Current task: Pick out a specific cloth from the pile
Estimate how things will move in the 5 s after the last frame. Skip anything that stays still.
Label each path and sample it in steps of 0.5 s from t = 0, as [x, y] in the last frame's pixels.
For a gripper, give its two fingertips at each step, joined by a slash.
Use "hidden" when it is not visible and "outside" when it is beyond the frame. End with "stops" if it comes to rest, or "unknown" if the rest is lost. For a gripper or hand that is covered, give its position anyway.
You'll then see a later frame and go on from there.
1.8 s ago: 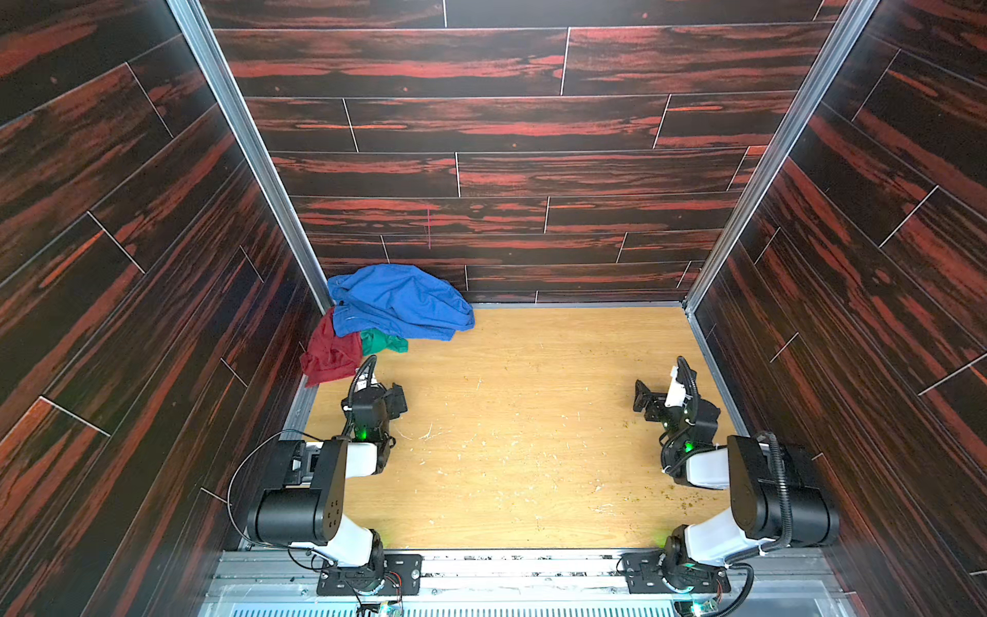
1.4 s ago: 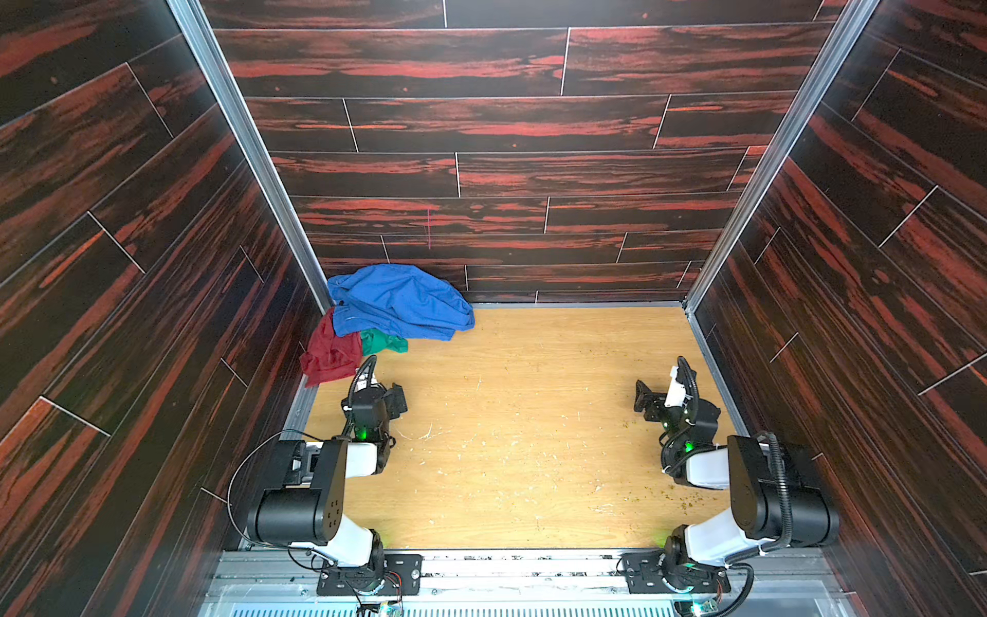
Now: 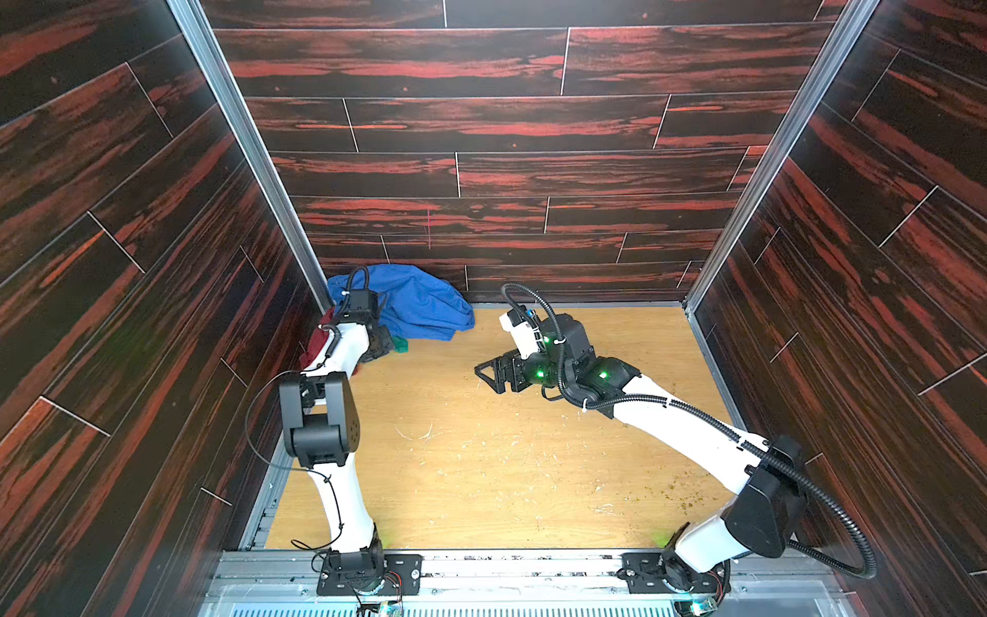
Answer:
green cloth: [381, 335] [381, 335] [381, 335] [384, 333] [440, 308] [554, 318] [559, 347] [563, 367] [563, 367] [563, 367] [585, 349]
left gripper: [361, 350]/[389, 342] [370, 344]/[387, 341] [375, 342]/[382, 341] [364, 316]/[372, 315] [447, 232]/[452, 238] [537, 248]/[540, 256] [514, 323]/[515, 340] [484, 390]/[484, 418] [504, 400]/[495, 430] [527, 400]/[517, 427] [529, 397]/[518, 426]
right gripper: [497, 392]/[477, 369] [497, 396]/[475, 373] [500, 396]/[478, 375] [500, 399]/[480, 378] [559, 391]/[542, 367] [597, 410]/[583, 381] [586, 415]/[575, 393] [574, 404]/[568, 389] [620, 327]/[625, 313] [618, 322]/[626, 316] [640, 290]/[645, 283]

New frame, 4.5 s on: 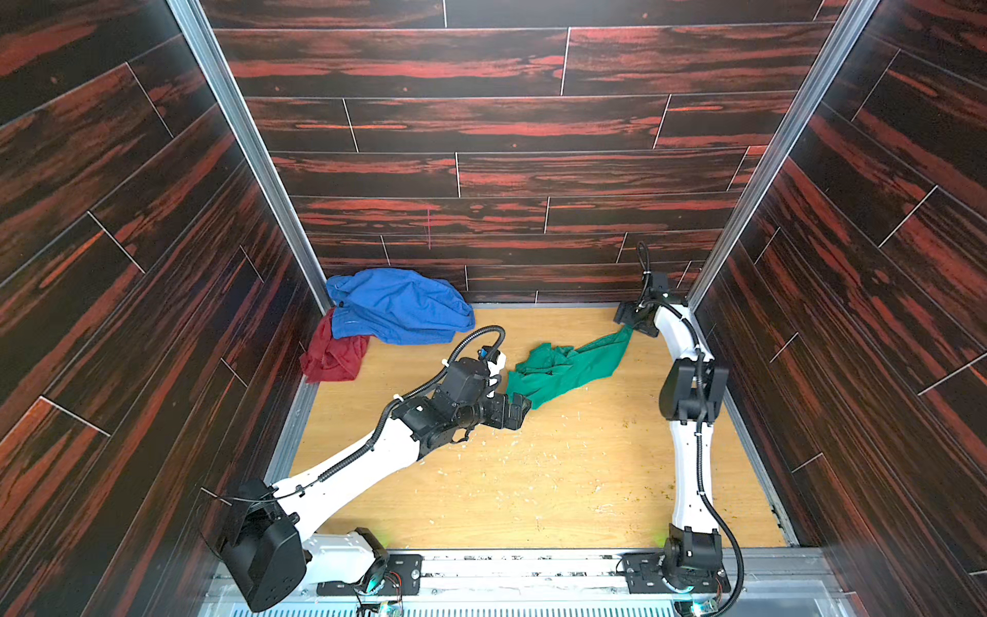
green cloth: [563, 367] [585, 349] [607, 332] [625, 322] [627, 343] [629, 363] [627, 388] [622, 404] [618, 410] stops
left gripper: [527, 400]/[517, 427] [529, 397]/[518, 426] [531, 395]/[519, 425] [533, 394]/[520, 425] [536, 395]/[523, 426] [540, 396]/[525, 428] [545, 400]/[530, 432] [550, 400]/[535, 431] [554, 399]/[538, 430] stops
right gripper: [618, 322]/[626, 316] [640, 290]/[645, 283] [661, 257]/[664, 249] [679, 236]/[678, 227] [679, 260]/[678, 251] [680, 284]/[677, 274] [672, 326]/[670, 316] [625, 354]/[624, 346] [603, 374]/[603, 364] [611, 397]/[612, 384] [616, 416]/[619, 399]

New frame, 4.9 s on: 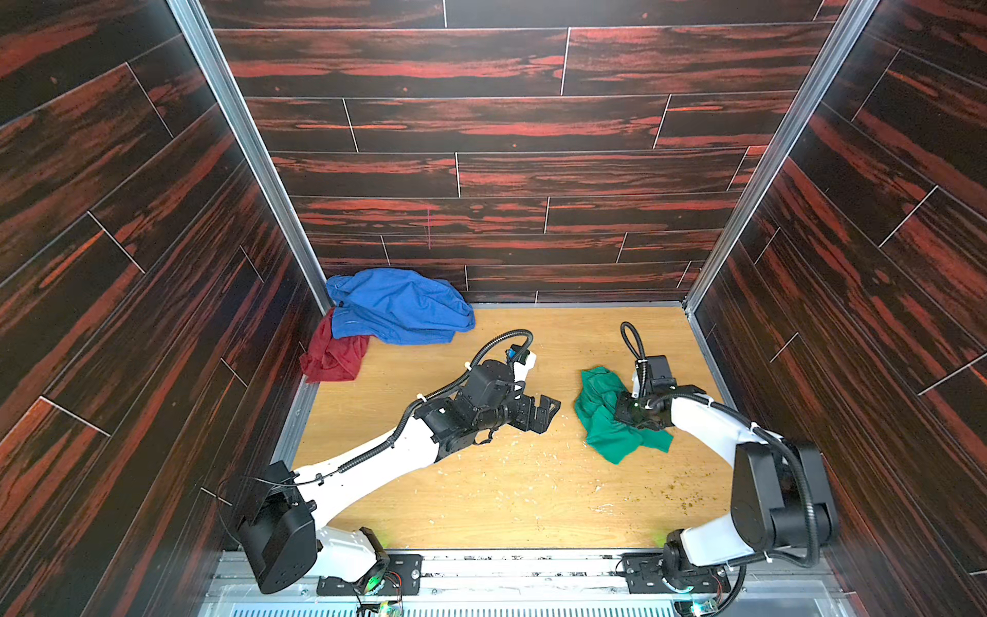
green cloth: [618, 416] [619, 415] [620, 414] [620, 406] [618, 371] [617, 336] [634, 381] [644, 373] [650, 366] stops
left gripper: [560, 401]/[543, 432] [559, 402]/[542, 434] [558, 403]/[541, 435] [556, 404]/[540, 436] [555, 402]/[539, 435] [554, 401]/[538, 433] [554, 404]/[538, 436] [555, 404]/[539, 437] [552, 397]/[536, 431] [549, 389]/[532, 424] [505, 391]/[504, 418]
right gripper: [617, 416]/[620, 400] [610, 413]/[613, 397] [604, 410]/[607, 395] [600, 401]/[603, 387] [610, 369]/[612, 358] [620, 336]/[622, 329] [640, 375]/[642, 367] [647, 367]/[648, 359] [652, 348]/[655, 336] [657, 331]/[663, 312] [655, 342]/[671, 326]

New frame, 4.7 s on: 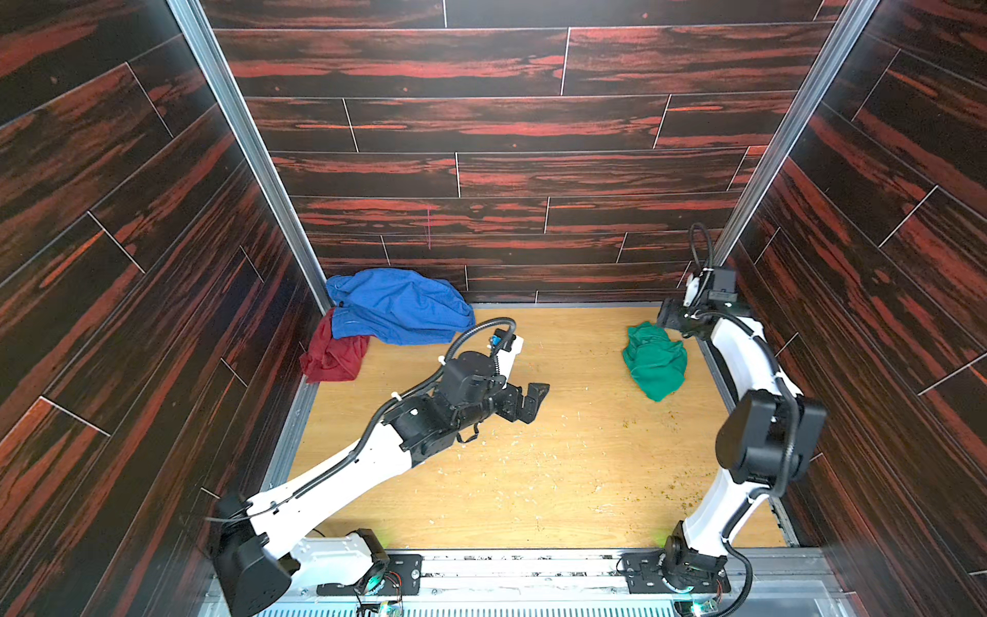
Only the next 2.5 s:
left gripper: [547, 386]/[531, 421] [478, 394]/[486, 416] [408, 403]/[442, 410] [352, 408]/[405, 402] [352, 398]/[396, 387] [352, 392]/[396, 383]
right gripper: [659, 324]/[666, 302] [652, 355]/[674, 341] [646, 386]/[682, 381] [640, 408]/[686, 410] [635, 396]/[679, 397] [638, 378]/[679, 379]

